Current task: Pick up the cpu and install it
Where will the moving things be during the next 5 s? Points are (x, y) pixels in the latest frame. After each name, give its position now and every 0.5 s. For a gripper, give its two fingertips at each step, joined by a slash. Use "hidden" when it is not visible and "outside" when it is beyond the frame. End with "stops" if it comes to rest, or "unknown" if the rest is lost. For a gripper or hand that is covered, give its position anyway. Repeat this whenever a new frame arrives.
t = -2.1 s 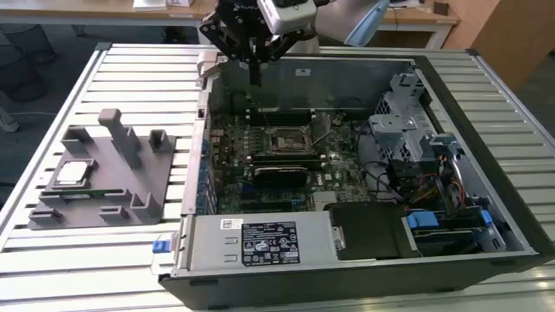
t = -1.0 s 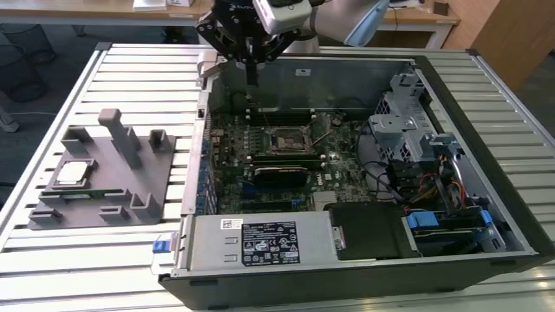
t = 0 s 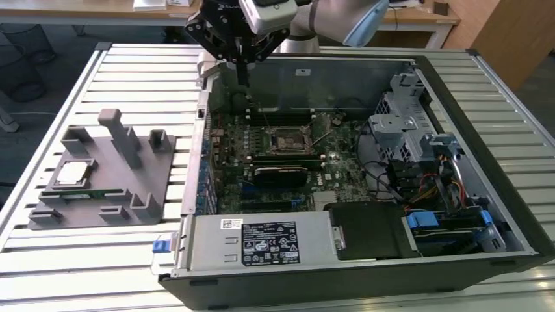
gripper: (245, 89)/(245, 89) (238, 89)/(237, 89) (230, 90)/(230, 90) (225, 90)/(225, 90) (221, 90)/(221, 90) (216, 90)/(215, 90) (210, 90)/(210, 90) (202, 90)/(201, 90) (195, 90)/(195, 90) (190, 90)/(189, 90) (184, 91)/(184, 90)

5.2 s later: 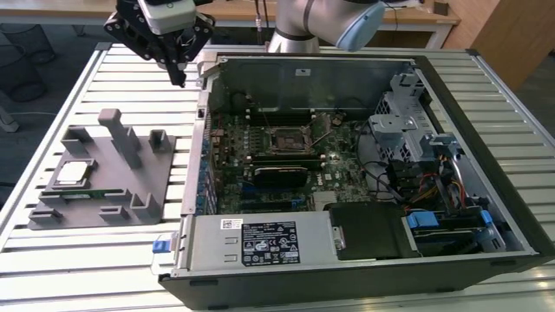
gripper: (182, 91)/(181, 91) (176, 91)/(176, 91) (170, 91)/(170, 91) (163, 91)/(163, 91) (156, 91)/(155, 91) (147, 91)/(146, 91) (139, 91)/(139, 91) (131, 91)/(131, 91) (124, 91)/(124, 91) (117, 91)/(116, 91) (109, 92)/(109, 92)

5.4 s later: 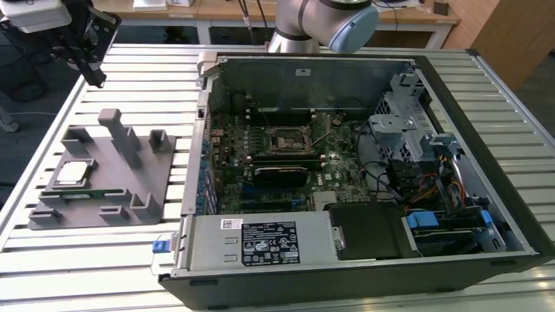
gripper: (102, 92)/(102, 92) (94, 92)/(94, 92) (84, 92)/(84, 92) (75, 93)/(74, 93) (61, 95)/(61, 95) (51, 98)/(51, 98) (38, 102)/(38, 102) (24, 104)/(24, 104) (14, 104)/(13, 104) (2, 105)/(2, 105) outside

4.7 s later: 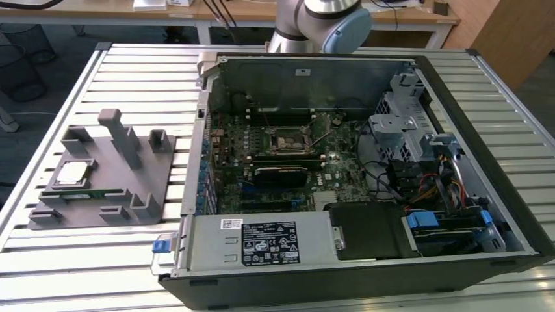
gripper: outside outside outside (6, 117)/outside (23, 119)/outside (32, 121)/outside (39, 124)/outside (45, 128)/(3, 132) (49, 132)/(8, 135) (53, 136)/(12, 139) (56, 140)/(17, 142)

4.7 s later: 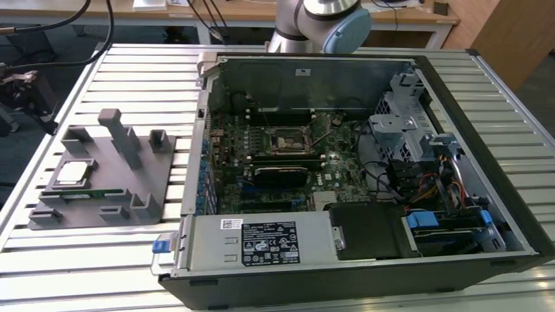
gripper: (54, 137)/(14, 140) (58, 141)/(18, 144) (59, 145)/(20, 148) (63, 149)/(25, 151) (66, 152)/(29, 155) (69, 156)/(32, 158) (73, 159)/(37, 161) (76, 162)/(41, 164) (79, 165)/(44, 167) (81, 168)/(47, 170) (84, 171)/(50, 173)

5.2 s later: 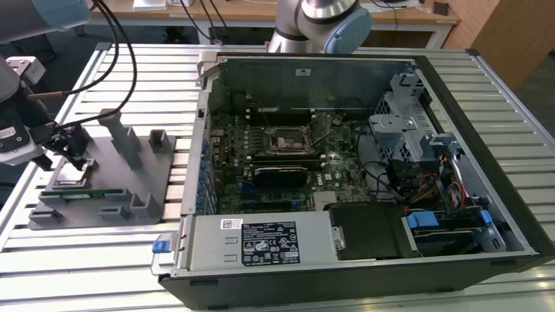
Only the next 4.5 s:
gripper: (85, 172)/(52, 173) (84, 174)/(55, 175) (85, 175)/(56, 176) (86, 176)/(57, 177) (87, 177)/(59, 178) (89, 178)/(60, 179) stops

